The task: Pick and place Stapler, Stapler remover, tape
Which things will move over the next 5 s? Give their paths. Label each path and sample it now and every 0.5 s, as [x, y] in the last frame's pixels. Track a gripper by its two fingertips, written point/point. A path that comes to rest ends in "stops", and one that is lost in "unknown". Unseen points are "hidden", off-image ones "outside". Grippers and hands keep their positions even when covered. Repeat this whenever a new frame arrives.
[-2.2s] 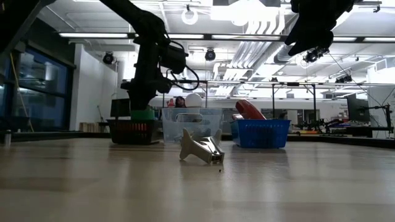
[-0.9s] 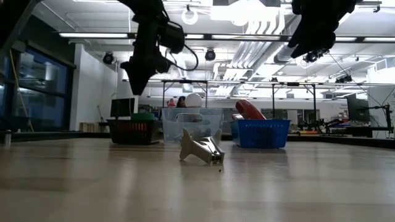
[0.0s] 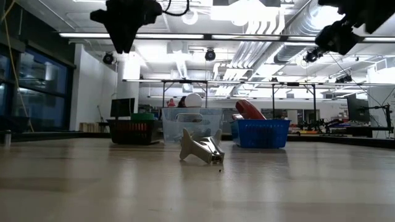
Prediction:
dark staple remover: hidden hidden hidden hidden hidden hidden [335, 88] [239, 61] [205, 91] [200, 117] [201, 124]
robot's left gripper: [120, 53]/[126, 53] [118, 46]/[124, 45] [116, 41]/[122, 40] [117, 40]/[120, 39] [119, 40]/[122, 40] [119, 40]/[122, 39] [119, 35]/[122, 34] [118, 32]/[122, 30] stops
robot's right gripper: [365, 35]/[341, 55] outside/[376, 74] outside outside outside outside [353, 89]/[338, 94] [231, 62]/[228, 64] [194, 85]/[196, 86] [197, 111]/[201, 113] [197, 111]/[201, 113]

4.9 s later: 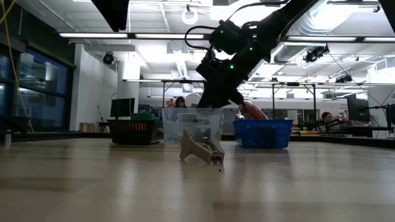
beige staple remover: [202, 149] [202, 149] [202, 149] [202, 149] [202, 149] [202, 149] [202, 149] [201, 148] [195, 147] [189, 146] [190, 131]
dark staple remover: [201, 121] [203, 136] stops
robot's left gripper: [118, 32]/[123, 30] [117, 32]/[122, 30] [117, 29]/[121, 27] [116, 25]/[120, 23] [116, 24]/[119, 22] [113, 23]/[117, 21] stops
robot's right gripper: [197, 111]/[201, 113] [196, 107]/[203, 111] [193, 80]/[200, 87] [206, 67]/[215, 79] [215, 59]/[226, 70] [222, 56]/[242, 69] [233, 77]/[267, 96] [183, 151]/[233, 162] [161, 150]/[207, 156] [166, 154]/[197, 158] [181, 159]/[191, 159]

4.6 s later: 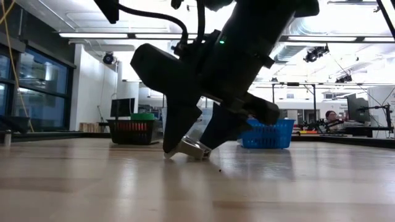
beige staple remover: [188, 146] [190, 127] [189, 100] [190, 92] [194, 101] [197, 105] [199, 106] [198, 121] [196, 131] stops
robot's left gripper: [115, 23]/[117, 21] [114, 23]/[116, 21] [114, 23]/[116, 21] [115, 23]/[117, 21] [115, 23]/[116, 21] [114, 23]/[117, 21] [113, 24]/[117, 21] [113, 24]/[117, 21] [114, 23]/[118, 21] [113, 22]/[119, 19] [98, 32]/[105, 27]
robot's right gripper: [167, 155]/[196, 158] [182, 154]/[191, 155] [185, 103]/[192, 106] [186, 96]/[191, 98] [193, 103]/[197, 104] [197, 106]/[199, 105] [200, 108]/[202, 107] [201, 109]/[203, 108] [201, 95]/[204, 95] [213, 54]/[217, 58] [247, 32]/[250, 36]

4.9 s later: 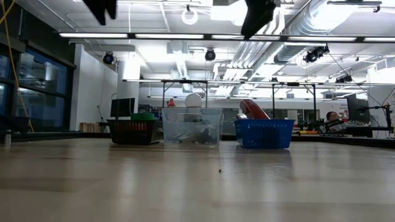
pink staple remover: hidden hidden hidden hidden hidden hidden hidden [12, 105] [117, 85] [159, 88] [179, 99]
robot's left gripper: [106, 25]/[116, 20] [72, 73]/[61, 65] outside outside outside outside outside outside [130, 88]/[130, 87] [178, 81]/[182, 79] [187, 93]/[190, 92]
robot's right gripper: [241, 36]/[245, 41] [255, 21]/[256, 27] [257, 22]/[258, 28] [257, 22]/[259, 28] [258, 21]/[259, 28] [257, 21]/[260, 29] [257, 22]/[260, 29] [257, 22]/[260, 29] [257, 22]/[260, 29] [255, 21]/[259, 28] [253, 22]/[261, 29]

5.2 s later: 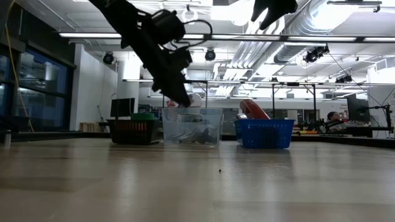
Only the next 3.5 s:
pink staple remover: [187, 103] [188, 115] [189, 127] stops
robot's left gripper: [186, 103]/[189, 103] [189, 105]/[190, 105] [190, 102]/[193, 101] [180, 58]/[182, 55] [140, 31]/[140, 25] [114, 28]/[114, 14] [115, 54]/[115, 39] [116, 77]/[116, 63]
robot's right gripper: [253, 22]/[261, 30] [253, 23]/[263, 30] [252, 23]/[263, 30] [256, 20]/[265, 26] [253, 23]/[259, 41] [282, 26]/[281, 47] [295, 48]/[293, 68] [299, 49]/[297, 69]

